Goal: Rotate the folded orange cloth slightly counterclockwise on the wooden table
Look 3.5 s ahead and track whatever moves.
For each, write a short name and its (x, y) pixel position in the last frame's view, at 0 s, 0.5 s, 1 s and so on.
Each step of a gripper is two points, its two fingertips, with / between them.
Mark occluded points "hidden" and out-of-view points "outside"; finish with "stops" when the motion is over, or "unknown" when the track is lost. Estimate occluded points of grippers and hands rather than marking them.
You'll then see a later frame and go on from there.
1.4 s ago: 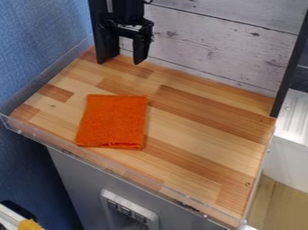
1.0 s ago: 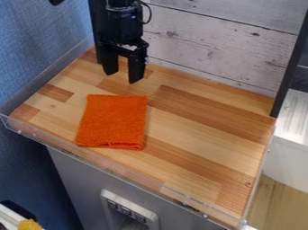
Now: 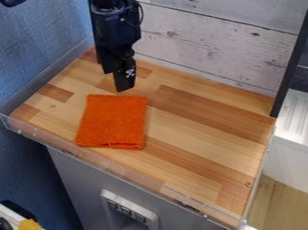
folded orange cloth: (114, 121) (114, 121) (114, 121) (115, 121) (117, 121) (119, 121) (120, 121) (122, 121)
black robot gripper: (108, 73)/(123, 91) (116, 90)/(126, 105) (124, 107)/(129, 120) (129, 116)/(133, 125) (133, 121)/(138, 125) (137, 121)/(144, 122) (140, 107)/(158, 111) (143, 93)/(172, 101)

